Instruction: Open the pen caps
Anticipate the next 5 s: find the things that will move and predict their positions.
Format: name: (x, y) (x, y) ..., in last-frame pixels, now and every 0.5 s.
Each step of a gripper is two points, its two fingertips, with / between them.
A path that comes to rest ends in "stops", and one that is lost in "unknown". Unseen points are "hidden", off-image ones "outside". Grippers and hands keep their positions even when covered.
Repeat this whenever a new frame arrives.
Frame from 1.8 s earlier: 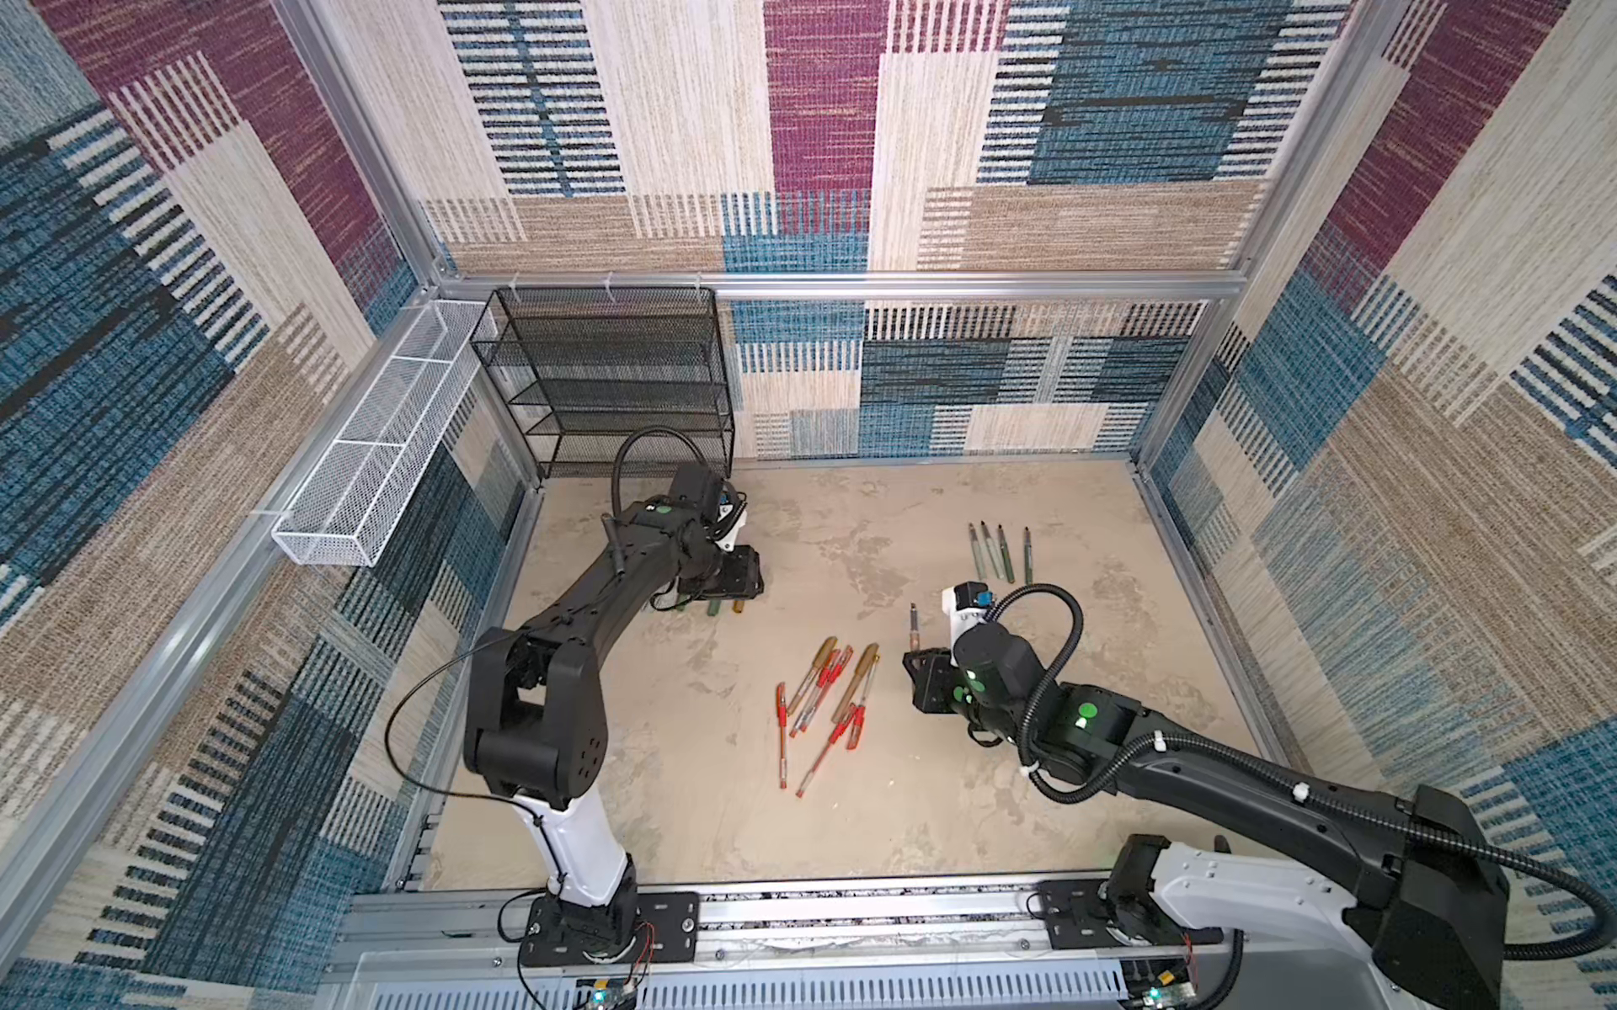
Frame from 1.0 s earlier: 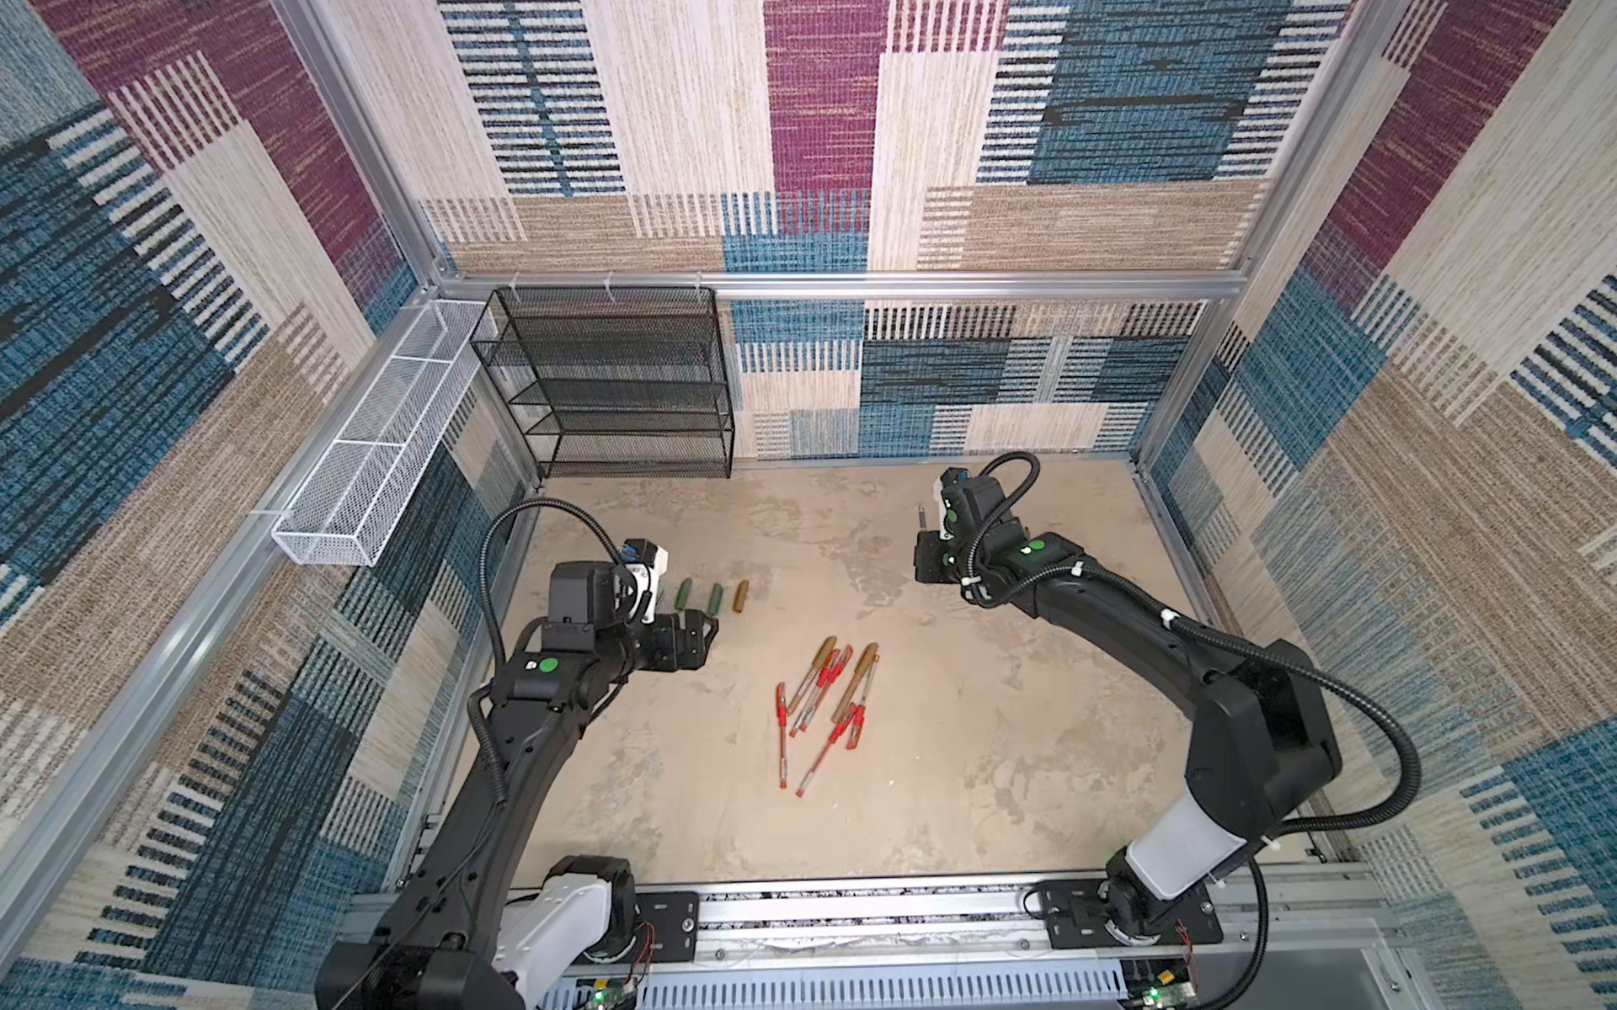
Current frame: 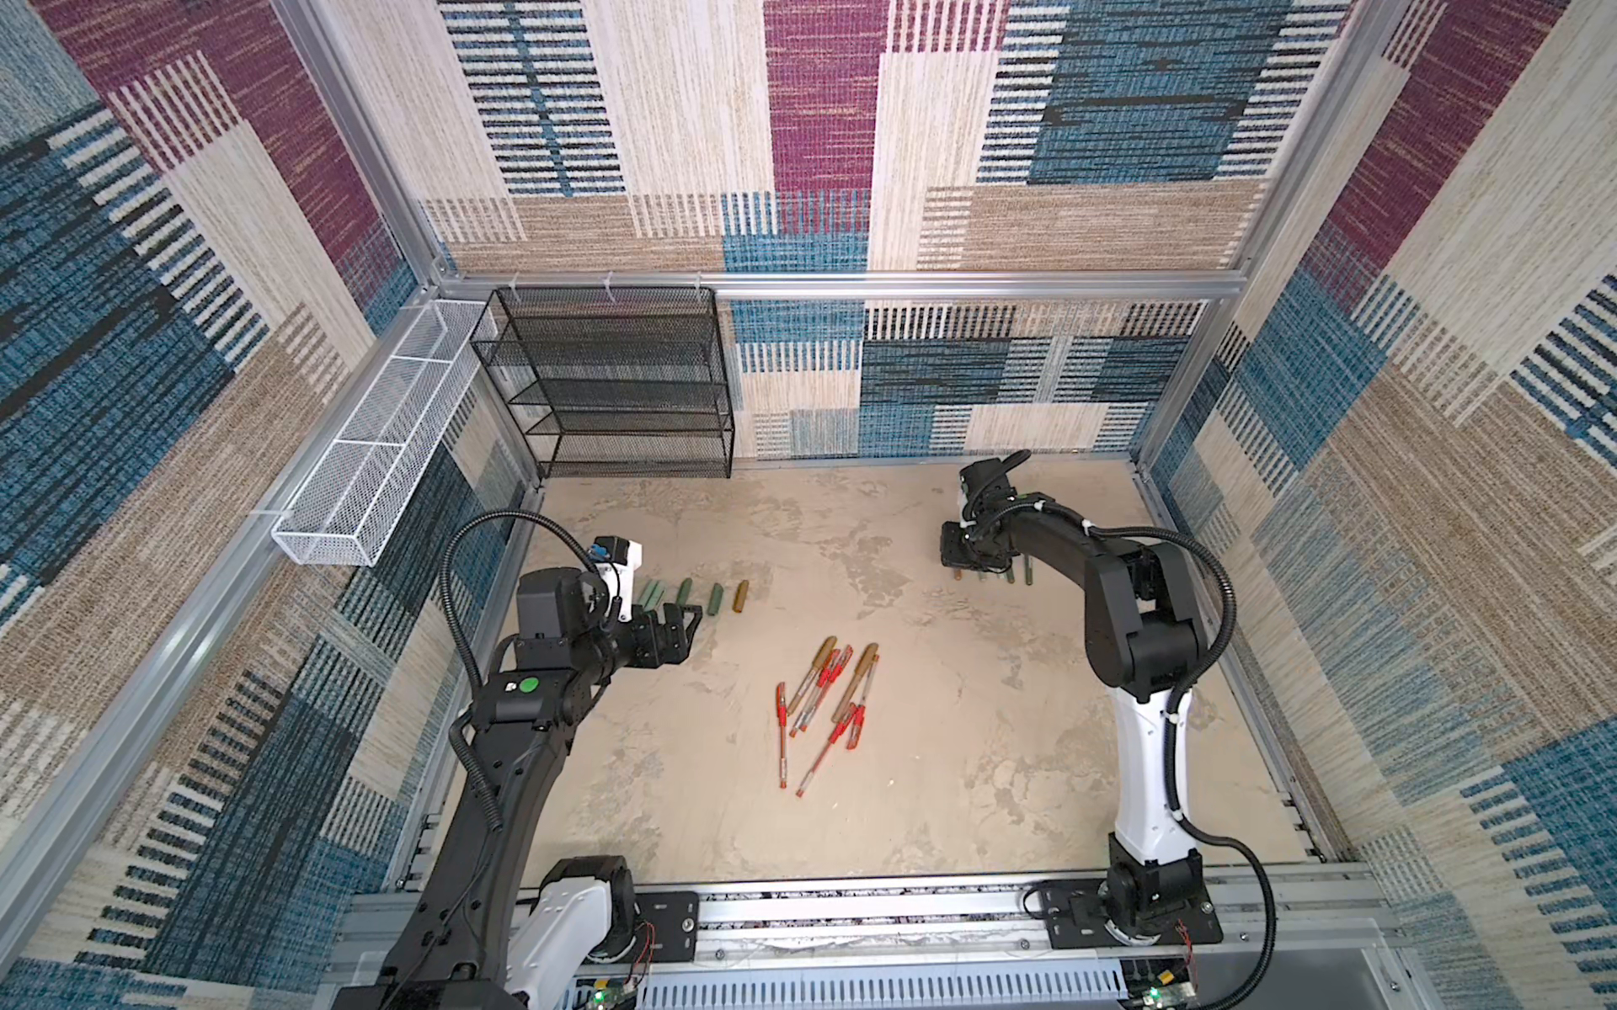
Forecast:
tan pen: (852, 687) (852, 687) (852, 687) (852, 687) (852, 687) (848, 684) (843, 675) (835, 651) (798, 623) (745, 625) (733, 634)
tan pen cap: (867, 659) (867, 659) (867, 659) (867, 659) hidden hidden hidden hidden (791, 588) (734, 586) (720, 593)
robot's left gripper: (642, 610)/(699, 612) (642, 610)/(699, 612) (642, 610)/(699, 612) (643, 611)/(700, 612) (642, 608)/(699, 608) (642, 609)/(699, 610) (641, 610)/(698, 610) (651, 606)/(703, 608) (704, 614)/(737, 611) (728, 600)/(747, 594) (727, 595)/(729, 594)
robot's right gripper: (951, 557)/(956, 558) (948, 558)/(960, 559) (939, 546)/(957, 549) (881, 644)/(900, 646) (846, 682)/(864, 684) (842, 686)/(858, 688) (841, 678)/(850, 678) (836, 643)/(843, 643) (787, 618)/(794, 618) (735, 633)/(742, 631) (729, 639)/(735, 636)

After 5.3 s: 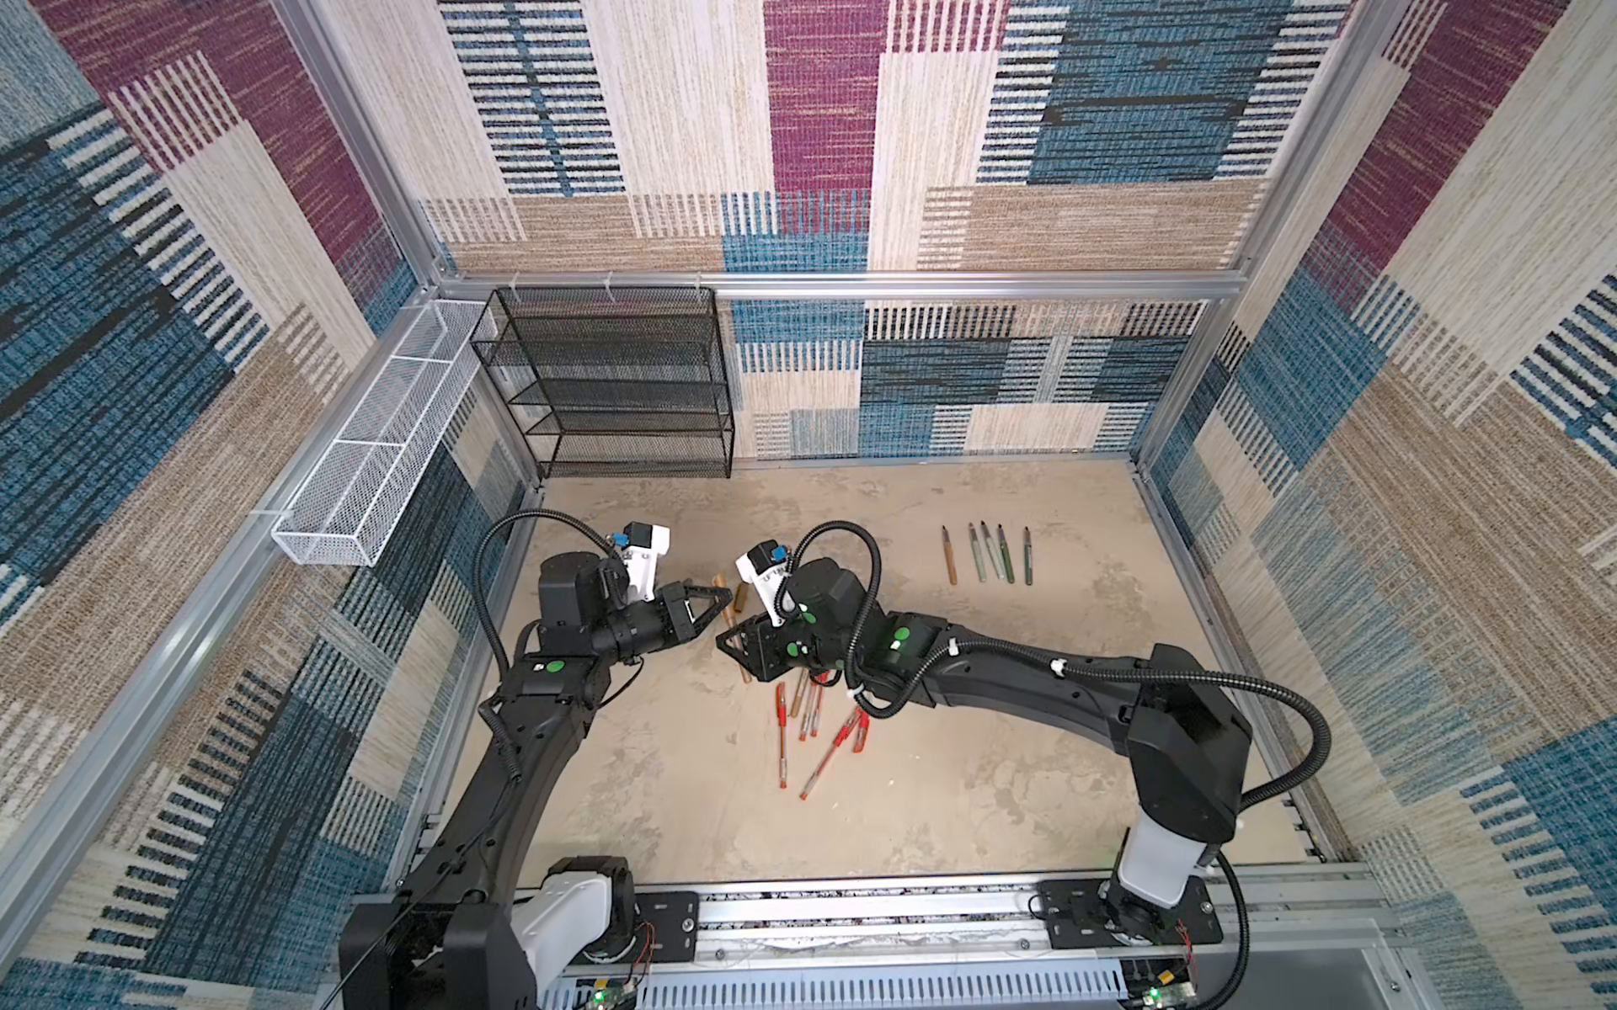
tan pen: (733, 634) (738, 636) (780, 671) (848, 655) (896, 651) (911, 656) (915, 651) (918, 619) (915, 578) (921, 552) (932, 548)
tan pen cap: (720, 593) (723, 596) (703, 549) (744, 559) (761, 577) (759, 589) stops
robot's left gripper: (725, 596)/(728, 595) (724, 596)/(727, 595) (713, 547)/(716, 545) (742, 542)/(746, 541) (763, 576)/(768, 576) (760, 592)/(765, 592) (752, 591)/(768, 592) (743, 576)/(772, 578) (699, 602)/(746, 615) (652, 623)/(707, 633) (653, 619)/(708, 629)
robot's right gripper: (718, 641)/(731, 635) (728, 645)/(734, 642) (772, 678)/(777, 675) (836, 669)/(842, 668) (891, 664)/(897, 664) (902, 672)/(908, 672) (908, 671)/(914, 671) (910, 647)/(917, 647) (907, 581)/(914, 581) (920, 548)/(927, 548) (920, 545)/(926, 546)

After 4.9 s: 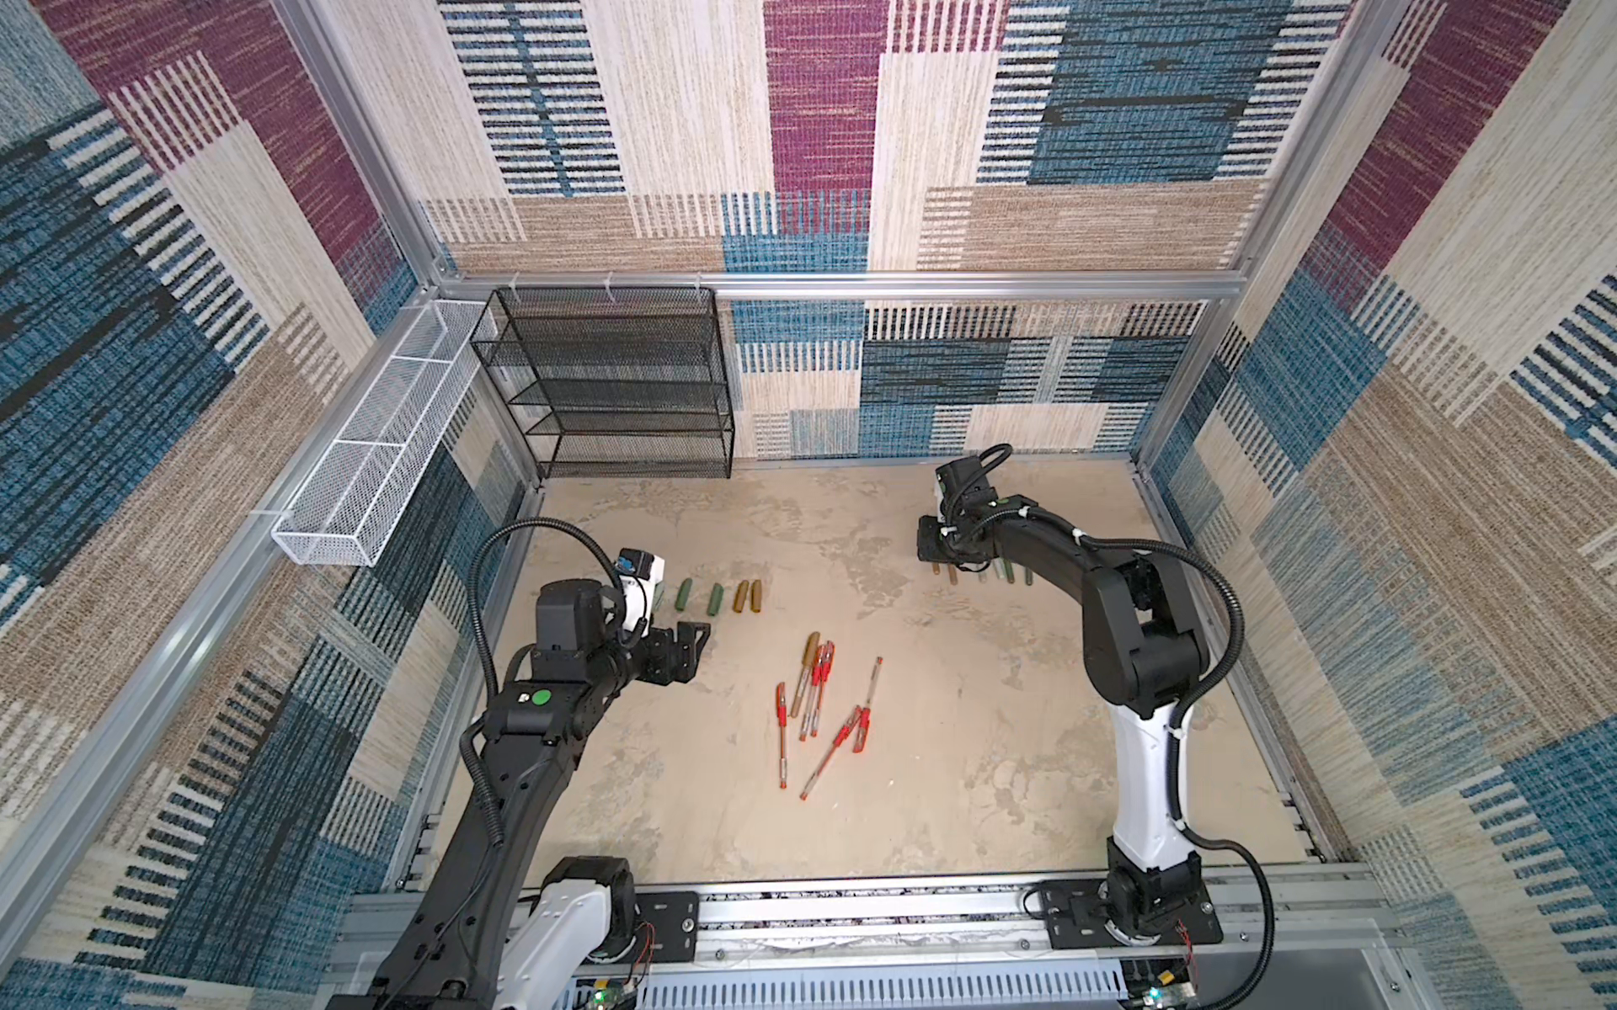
tan pen: (803, 679) (803, 679) (803, 679) (803, 679) (803, 679) (803, 679) (798, 674) (788, 665) (773, 656) (759, 647) (743, 645)
tan pen cap: (811, 649) (811, 649) (811, 649) (811, 649) hidden hidden hidden hidden hidden hidden (729, 608)
robot's left gripper: (653, 618)/(708, 629) (653, 619)/(708, 629) (650, 618)/(705, 628) (649, 618)/(704, 627) (651, 618)/(705, 626) (651, 618)/(706, 627) (652, 619)/(706, 627) (652, 619)/(706, 627) (652, 619)/(706, 627) (688, 618)/(729, 624) (713, 617)/(739, 617)
robot's right gripper: (924, 547)/(931, 548) (926, 561)/(932, 562) (925, 562)/(938, 564) (904, 555)/(920, 557) (814, 644)/(833, 644) (790, 673)/(808, 672) (787, 676)/(804, 675) (787, 669)/(801, 668) (793, 660)/(801, 659) (770, 629)/(777, 628) (729, 638)/(734, 636)

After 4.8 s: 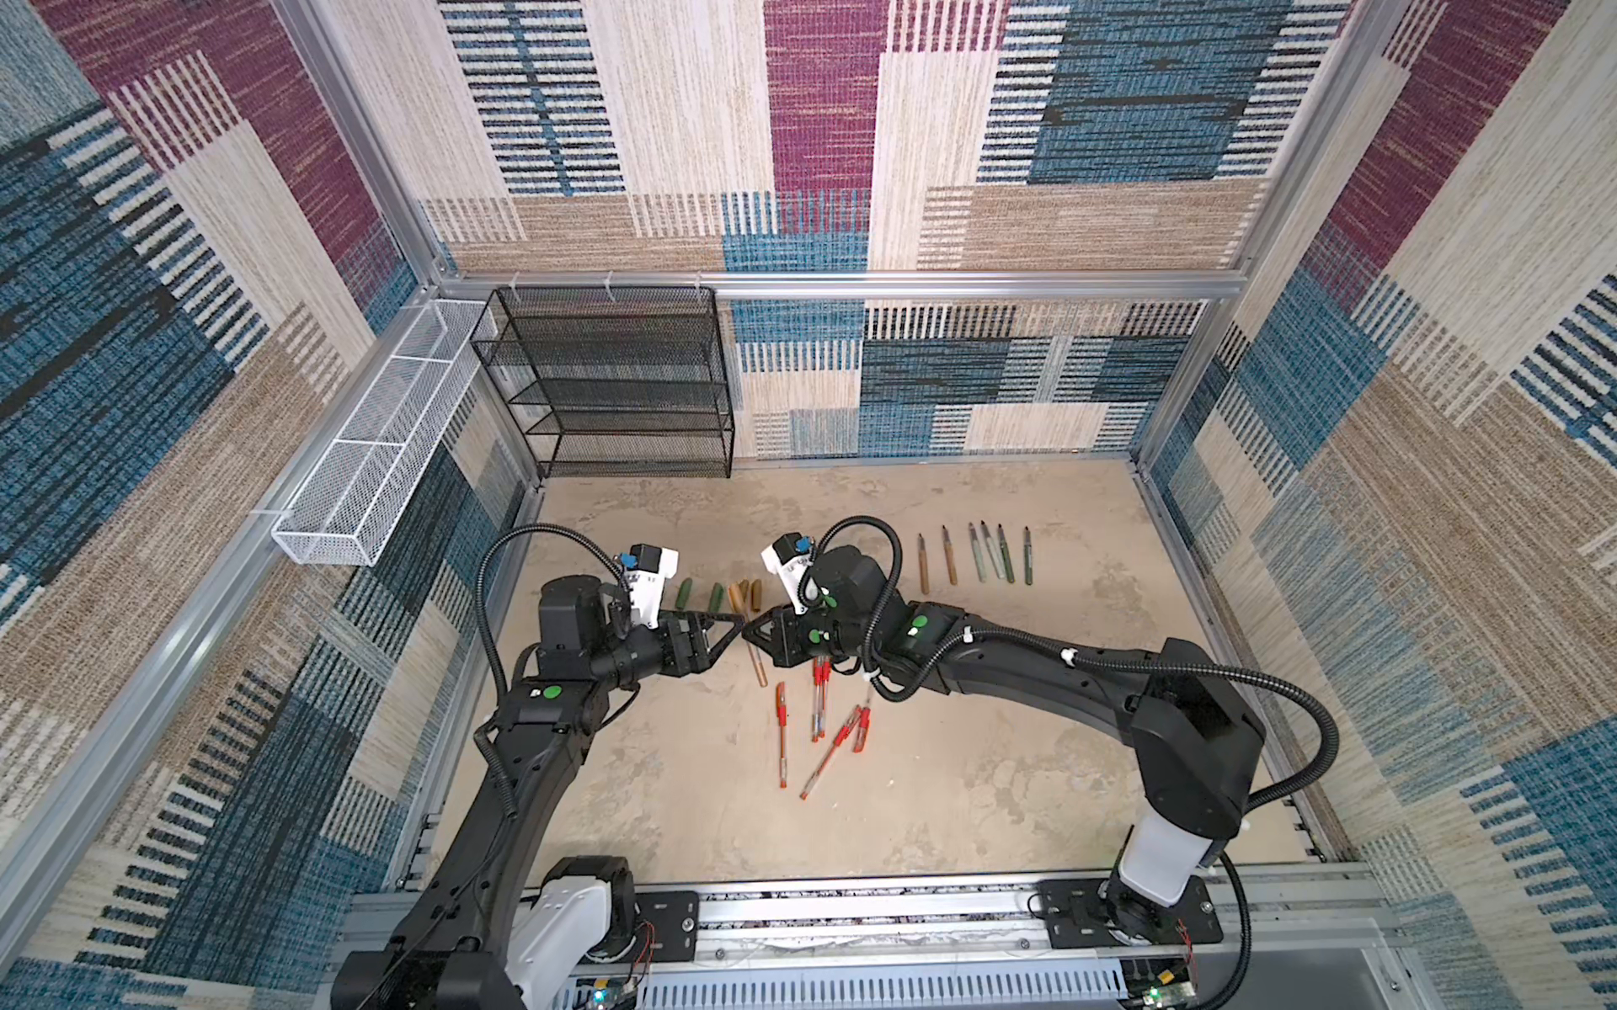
tan pen: (750, 641) (733, 651) (725, 651) (725, 652) (730, 661) (772, 694) (833, 686) (891, 672) (914, 667) (903, 641) (892, 595)
tan pen cap: (738, 603) (715, 614) (712, 614) (713, 614) (714, 618) (693, 577) (721, 564) (766, 578) (775, 593) stops
robot's left gripper: (711, 619)/(742, 621) (717, 614)/(726, 613) (718, 613)/(723, 612) (717, 613)/(722, 613) (719, 620)/(724, 619) (705, 576)/(709, 574) (751, 544)/(756, 543) (784, 577)/(790, 577) (777, 593)/(784, 593) (767, 579)/(787, 579) (747, 583)/(780, 586)
robot's right gripper: (744, 631)/(749, 629) (723, 649)/(728, 646) (720, 659)/(728, 654) (715, 668)/(723, 663) (724, 676)/(729, 673) (767, 706)/(772, 704) (845, 685)/(850, 684) (901, 685)/(907, 685) (904, 688)/(910, 688) (896, 669)/(902, 670) (883, 610)/(890, 611)

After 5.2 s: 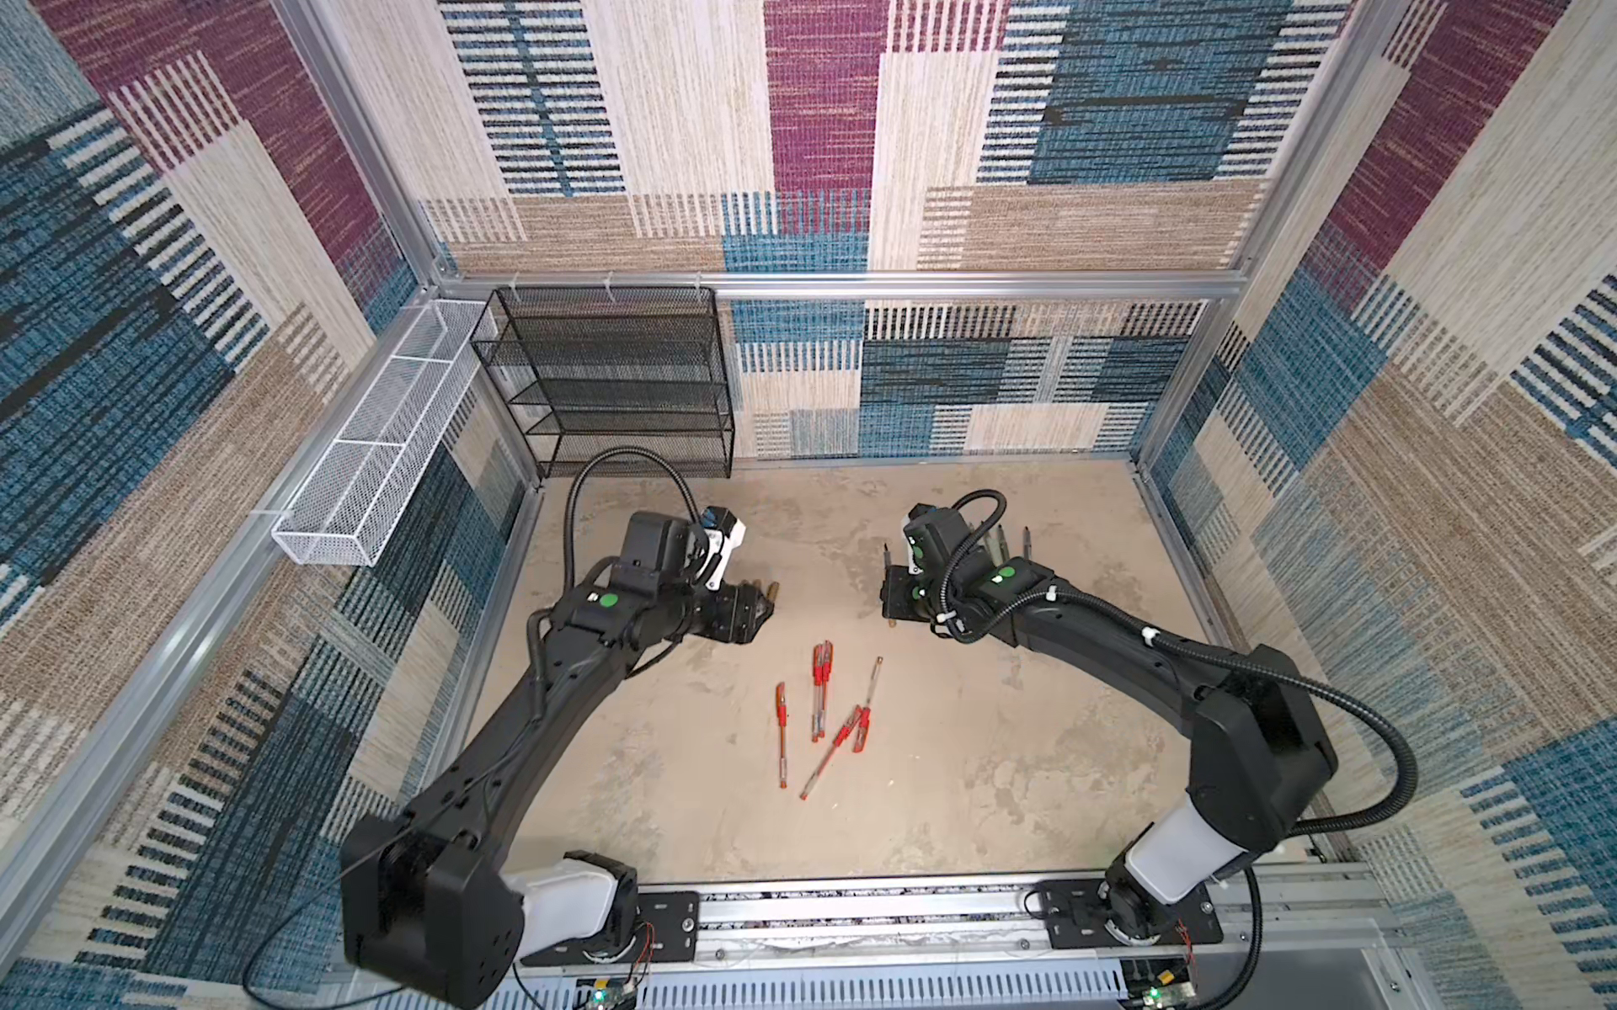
red pen: (869, 702) (869, 702) (869, 702) (869, 702) (869, 702) (869, 702) (872, 702) (898, 742) (901, 749) stops
robot's left gripper: (728, 598)/(771, 608) (660, 599)/(720, 614) (652, 598)/(713, 611) (649, 597)/(710, 609) (644, 598)/(706, 609) stops
robot's right gripper: (884, 592)/(891, 593) (893, 558)/(899, 559) (904, 558)/(910, 559) (907, 569)/(913, 570) (897, 568)/(912, 570) (841, 632)/(856, 632) (861, 680)/(875, 681) (908, 737)/(923, 738) (907, 741)/(932, 735) (891, 757)/(915, 742) (907, 749)/(914, 745)

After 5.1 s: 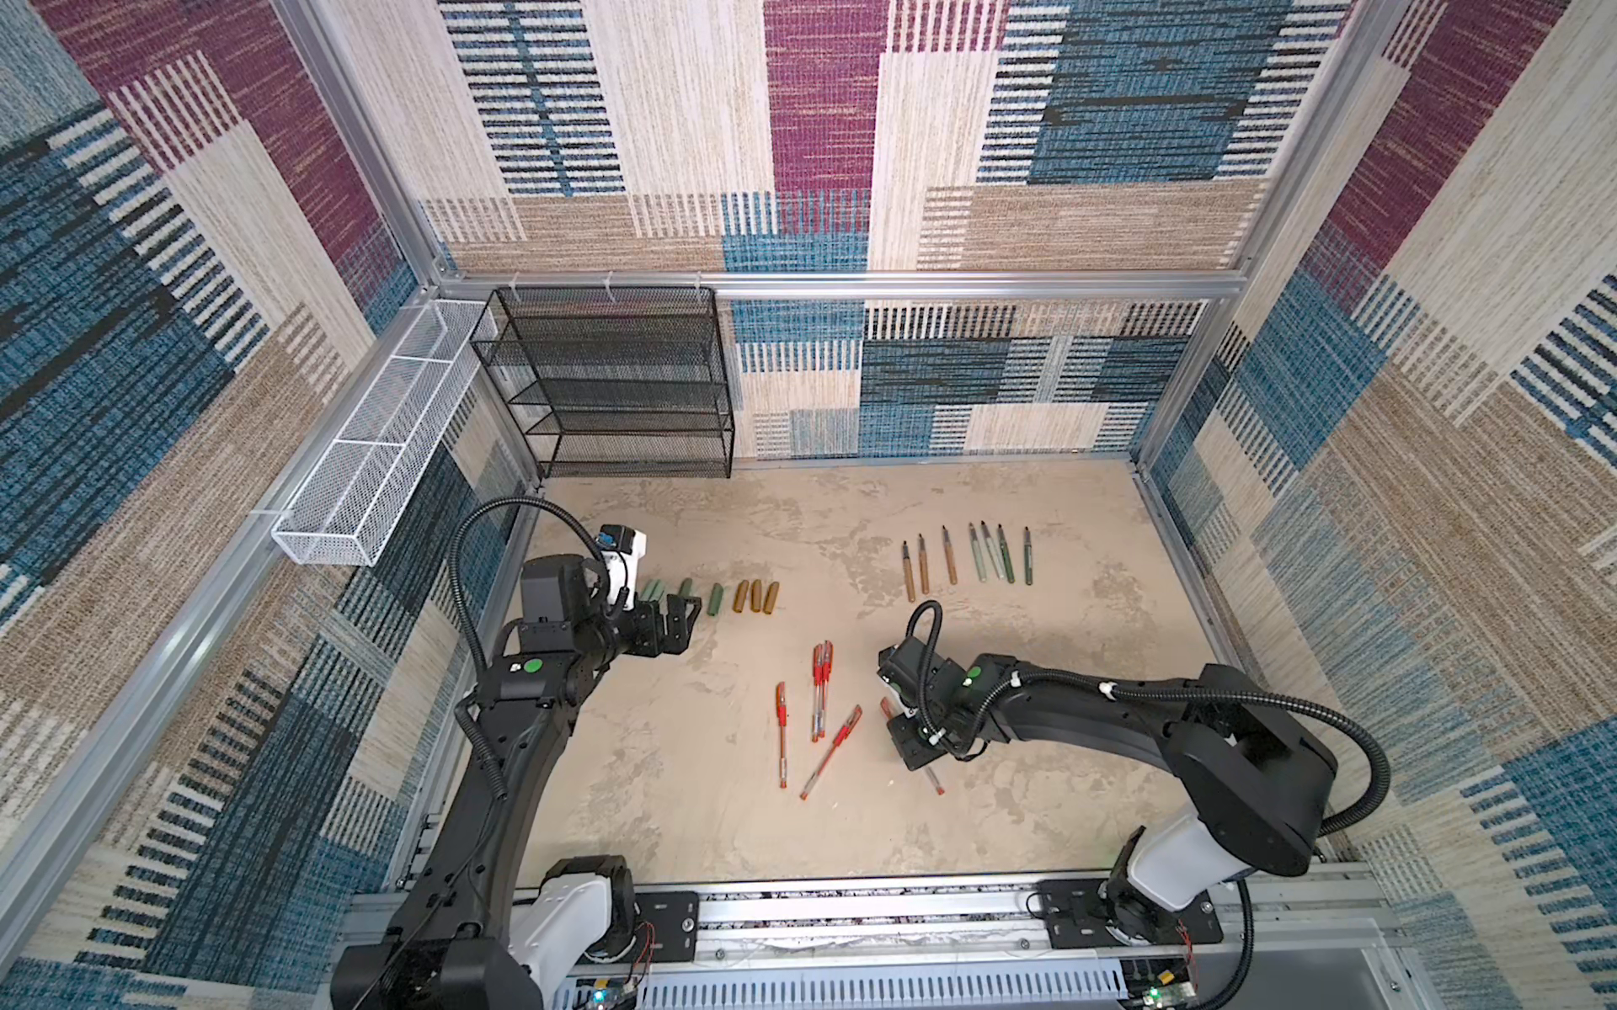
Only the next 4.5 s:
red pen: (915, 750) (872, 692) (783, 673) (752, 667) (751, 668) (753, 673) (795, 736) (867, 684) (929, 674) (958, 687)
red translucent pen cap: (892, 715) (857, 651) (767, 629) (737, 622) (736, 623) (734, 622) (713, 603) (723, 636) (745, 663) (745, 670)
robot's left gripper: (637, 597)/(698, 603) (667, 595)/(718, 599) (715, 600)/(742, 601) (733, 605)/(741, 606) (737, 604)/(739, 604) (737, 613)/(739, 613) (715, 588)/(718, 588) (727, 626)/(730, 626) (753, 660)/(757, 660) (749, 668)/(758, 667)
robot's right gripper: (911, 748)/(914, 746) (865, 689)/(870, 688) (762, 655)/(766, 653) (739, 655)/(743, 653) (731, 661)/(742, 654) (742, 679)/(746, 677) (786, 731)/(790, 728) (851, 686)/(856, 685) (922, 670)/(928, 670) (948, 691)/(953, 692)

